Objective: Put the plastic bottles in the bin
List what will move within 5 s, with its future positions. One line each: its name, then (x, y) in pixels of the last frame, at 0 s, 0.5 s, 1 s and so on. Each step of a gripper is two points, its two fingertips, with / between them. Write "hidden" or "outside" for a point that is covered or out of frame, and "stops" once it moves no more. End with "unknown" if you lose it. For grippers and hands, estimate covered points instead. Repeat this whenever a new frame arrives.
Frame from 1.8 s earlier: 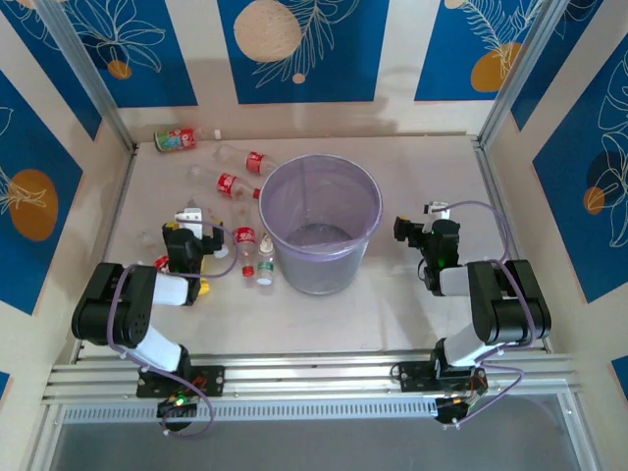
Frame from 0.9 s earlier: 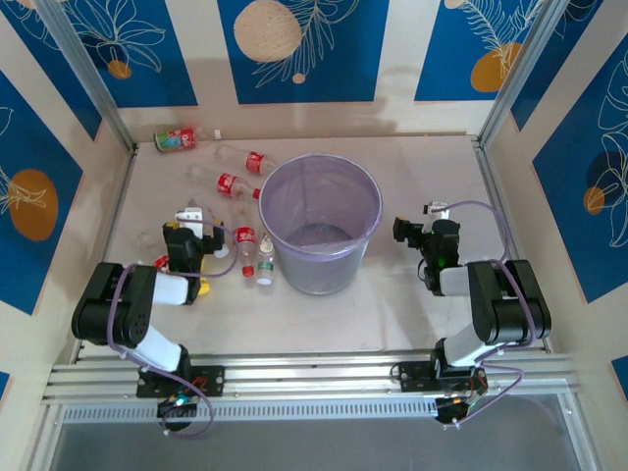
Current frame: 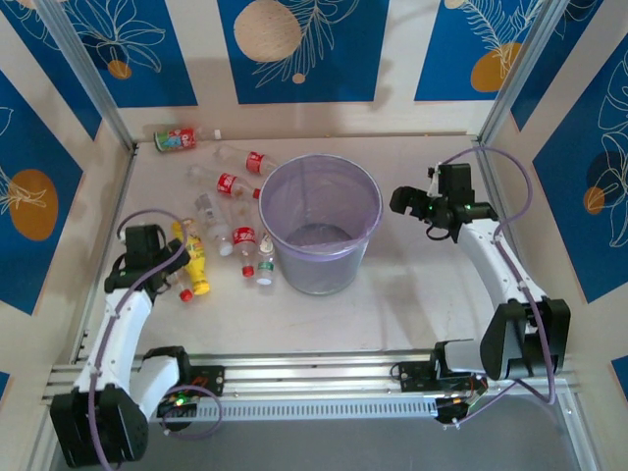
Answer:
clear cola bottle with red label: (161, 262) (159, 259) (158, 255) (175, 221) (216, 156) (249, 150) (281, 144) (315, 128) (326, 157) (322, 195) (315, 215)
robot's left gripper: (146, 270)/(176, 252) (158, 293)/(180, 273) (160, 288)/(177, 272) (154, 245)/(170, 231) (229, 185)/(247, 183) (281, 189)/(297, 192) (284, 187)/(302, 192) (242, 190)/(271, 195) (192, 225)/(218, 212) (180, 251)/(208, 237) (180, 254)/(206, 239)
robot's right gripper: (399, 201)/(431, 211) (395, 199)/(426, 210) (397, 200)/(427, 210) (401, 182)/(430, 190) (342, 154)/(366, 151) (278, 154)/(297, 151) (280, 145)/(292, 143) (308, 107)/(320, 105) (315, 149)/(328, 144) (307, 192)/(320, 185) (303, 212)/(318, 204)

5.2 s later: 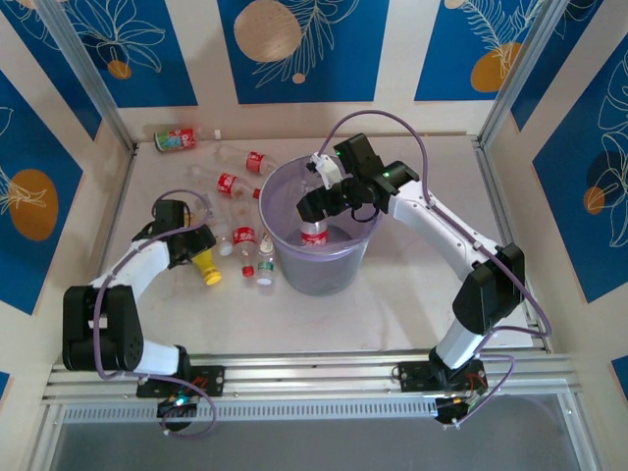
clear cola bottle with red label: (313, 220) (313, 236) (317, 239) stops
yellow bottle: (198, 249) (192, 239) (185, 227) (178, 215) (207, 165) (316, 159) (328, 203) (329, 217) (321, 225) (313, 234) (307, 239)
robot's left gripper: (180, 255)/(206, 241) (183, 256)/(206, 243) (184, 253)/(202, 243) (166, 220)/(185, 211) (199, 170)/(218, 165) (305, 160)/(324, 163) (317, 210)/(334, 214) (320, 223)/(337, 228) (319, 225)/(340, 231) (316, 226)/(342, 233) (293, 196)/(324, 207)
robot's right gripper: (301, 212)/(318, 203) (300, 210)/(319, 199) (338, 163)/(360, 155) (368, 184)/(383, 184) (370, 198)/(378, 198) (370, 198)/(376, 198) (371, 196)/(376, 196) stops

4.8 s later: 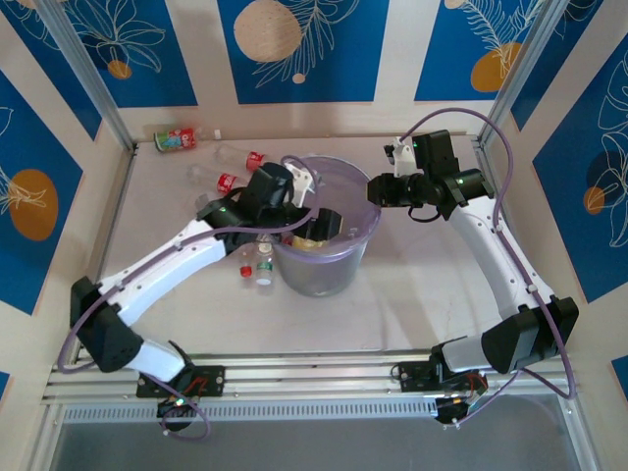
yellow bottle: (308, 239) (306, 239) (304, 239) (301, 238) (301, 240) (300, 241) (300, 242) (300, 242) hidden hidden (295, 242)
clear bottle with white label: (214, 224) (214, 224) (213, 224) (213, 224) (209, 224) (188, 178) (239, 147) (314, 175) (323, 194) (329, 207) (327, 223)
robot's left gripper: (309, 213)/(338, 223) (235, 187)/(268, 188) (199, 222)/(230, 211) (202, 240)/(227, 230) (205, 242)/(224, 234) (186, 203)/(207, 197) (231, 176)/(253, 178) (300, 198)/(318, 205) (308, 223)/(326, 231) (315, 236)/(331, 241) (311, 231)/(337, 239)

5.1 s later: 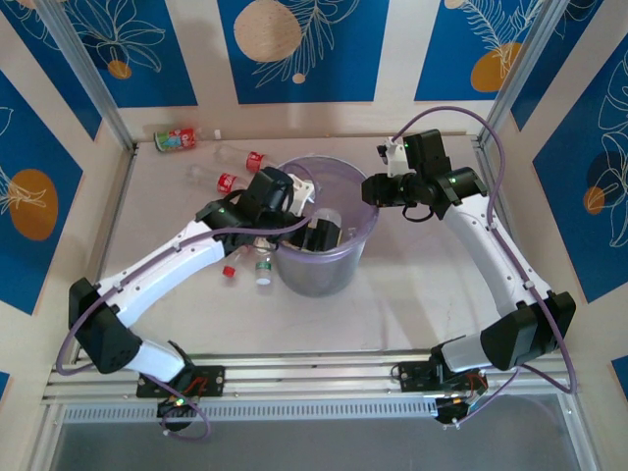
clear bottle with white label: (325, 231) (331, 245) stops
clear cola bottle with red label: (240, 236) (240, 236) (240, 236) (240, 236) (240, 236) (239, 231) (232, 217) (220, 183) (252, 131) (322, 154) (323, 168)
robot's left gripper: (310, 229)/(337, 237) (314, 220)/(339, 228) (263, 186)/(293, 191) (216, 224)/(244, 218) (221, 247)/(247, 243) (228, 245)/(247, 242) (226, 242)/(243, 239) (206, 207)/(224, 205) (240, 156)/(257, 158) (302, 176)/(317, 181) (303, 199)/(318, 203)

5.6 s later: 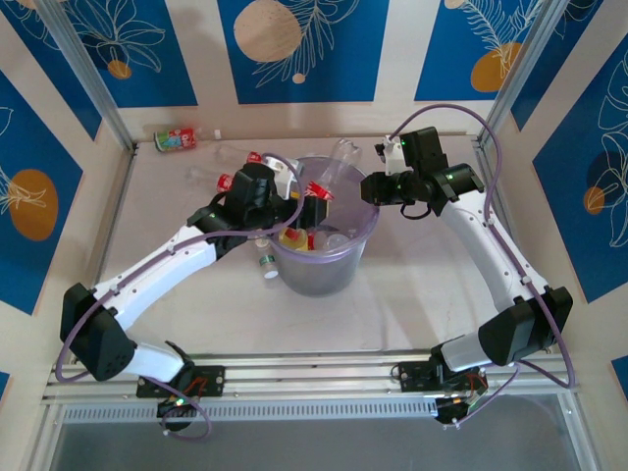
clear cola bottle with red label: (325, 185) (323, 196) (317, 196) (313, 186) (314, 169) (318, 160) (329, 217) (328, 222) (316, 202) (322, 211) (329, 216)
robot's left gripper: (301, 198)/(326, 205) (307, 176)/(335, 185) (318, 187)/(334, 192) (315, 176)/(329, 180) (312, 150)/(325, 156) (315, 149)/(327, 156) (309, 146)/(337, 165) (305, 151)/(331, 166) (218, 149)/(254, 151) (213, 207)/(242, 193) (239, 222)/(267, 209)

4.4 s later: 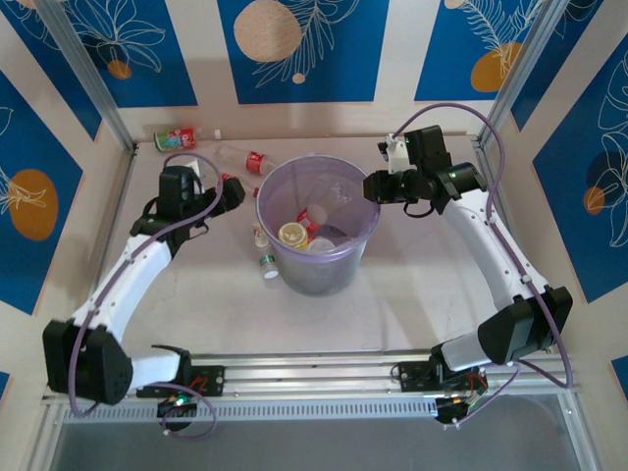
small bottle with green label: (264, 251) (264, 251) (264, 251) (261, 254) (258, 256) (248, 243) (225, 212) (244, 195) (289, 189) (319, 192) (324, 207)
robot's left gripper: (207, 201)/(237, 189) (236, 219)/(264, 206) (241, 239)/(270, 227) (245, 244)/(270, 233) (246, 242)/(263, 234) (242, 238)/(259, 231) (211, 204)/(229, 198) (214, 153)/(233, 149) (290, 154)/(308, 154) (317, 178)/(334, 179) (319, 189)/(336, 189)

